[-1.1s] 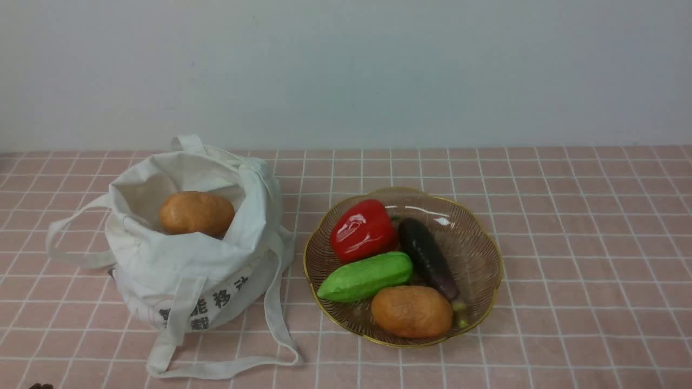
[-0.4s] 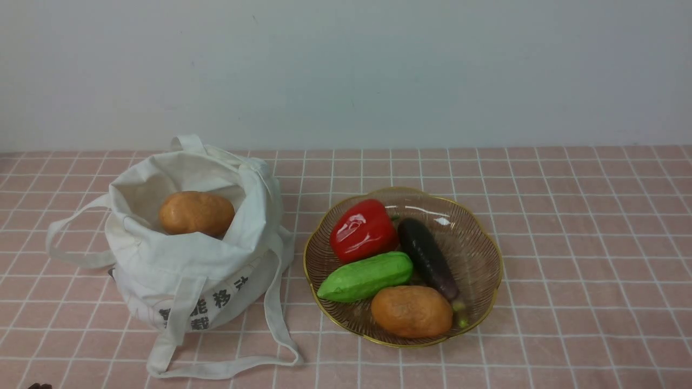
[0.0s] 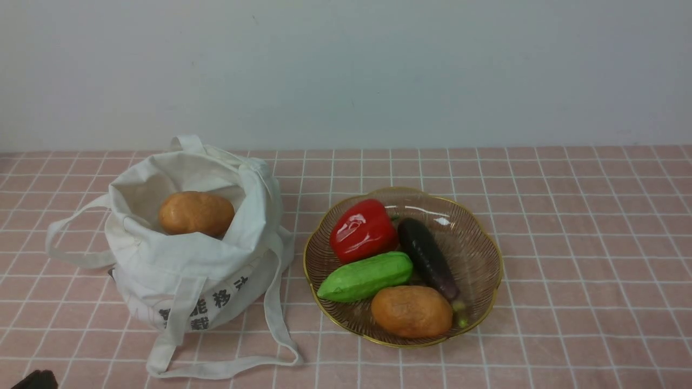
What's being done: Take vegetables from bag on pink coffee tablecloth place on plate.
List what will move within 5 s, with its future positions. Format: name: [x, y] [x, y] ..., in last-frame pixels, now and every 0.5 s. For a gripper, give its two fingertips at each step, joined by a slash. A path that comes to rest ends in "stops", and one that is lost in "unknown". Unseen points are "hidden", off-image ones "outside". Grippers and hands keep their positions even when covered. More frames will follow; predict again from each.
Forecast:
brown potato: [197, 214] [197, 214] [197, 214] [197, 214] [197, 214] [196, 216] [226, 166] [304, 173] [405, 241] [423, 260] [423, 259]
robot's left gripper: outside outside [85, 247]/[85, 247] [196, 170]/[196, 170] [202, 171]/[219, 181] [184, 201]/[226, 224] [177, 174]/[217, 187] [300, 168]/[344, 186] [408, 225]/[443, 248] [397, 201]/[440, 229] outside

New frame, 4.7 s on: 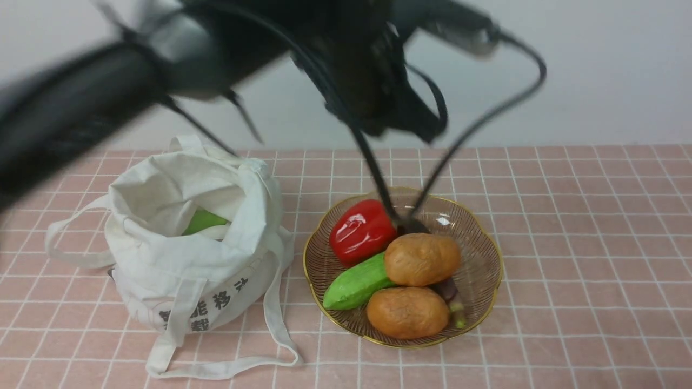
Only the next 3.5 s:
robot's left gripper: [378, 130]/[389, 136] outside [89, 134]/[89, 134] outside [9, 370]/[9, 370] outside stops

